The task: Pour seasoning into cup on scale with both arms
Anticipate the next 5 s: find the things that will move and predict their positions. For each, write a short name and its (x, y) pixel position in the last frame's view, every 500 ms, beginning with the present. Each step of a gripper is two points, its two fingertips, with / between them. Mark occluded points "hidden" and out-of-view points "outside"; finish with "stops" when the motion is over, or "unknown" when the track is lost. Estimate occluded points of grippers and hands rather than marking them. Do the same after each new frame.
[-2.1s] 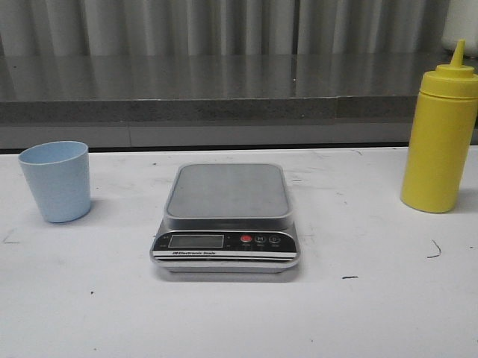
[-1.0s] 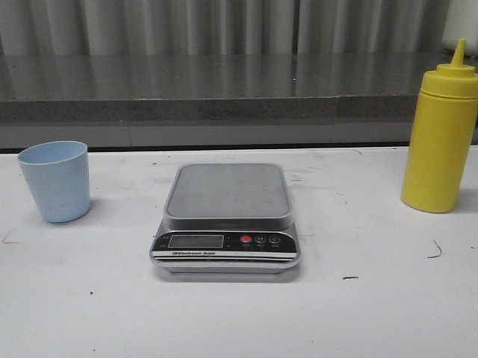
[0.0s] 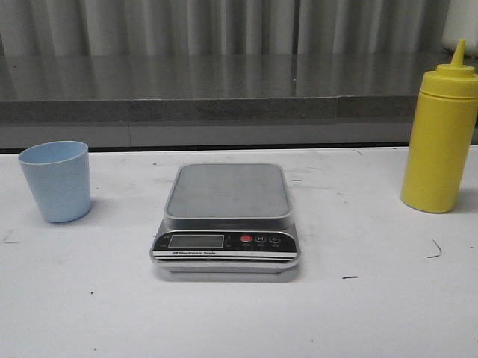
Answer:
light blue plastic cup: (58, 181) (58, 181) (58, 181) (58, 181) (58, 181) (66, 170) (98, 121) (203, 122) (235, 140) (228, 148) (225, 151)
robot's left gripper: outside outside outside outside/(26, 132) (18, 164)/(53, 165) (35, 166)/(39, 166) (71, 97)/(73, 97) (193, 115)/(195, 115) (205, 131)/(207, 131) (198, 131)/(210, 134) (173, 24)/(204, 26)

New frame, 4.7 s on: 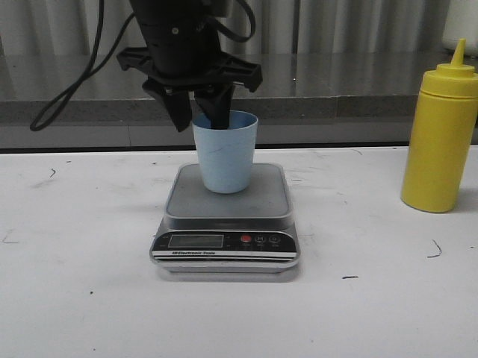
yellow squeeze bottle: (441, 136) (441, 136) (441, 136) (441, 136) (441, 136) (441, 136) (441, 136) (441, 136) (441, 136) (433, 124) (426, 104)
robot's left gripper: (190, 124)/(217, 130) outside outside outside outside stops
robot's right gripper: outside outside outside outside outside outside outside (432, 146)/outside (411, 142)/(462, 141) (414, 132)/(455, 133) (395, 106)/(432, 94)

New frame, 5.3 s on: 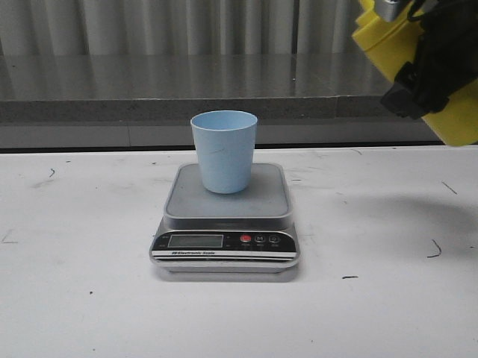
yellow squeeze bottle: (422, 69) (372, 35) (317, 22) (323, 31) (393, 23) (437, 43) (436, 96) (439, 120) (443, 133) (446, 136) (447, 137)
robot's right gripper: (392, 93)/(416, 62) (360, 66)/(359, 27) (320, 47)/(303, 9) (319, 56)/(309, 16) (358, 40)/(383, 4) (423, 94)/(461, 79) (402, 110)/(437, 104) (405, 134)/(440, 129) (401, 127)/(445, 121) (437, 136)/outside outside

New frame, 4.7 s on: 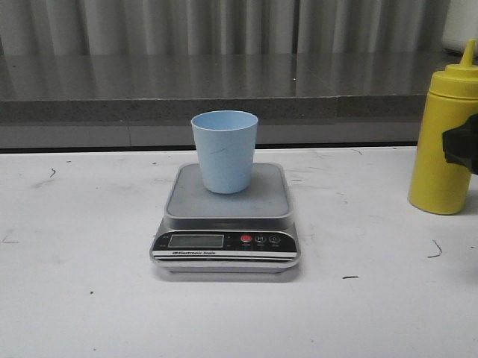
robot's right gripper: (461, 136)/outside outside outside stops

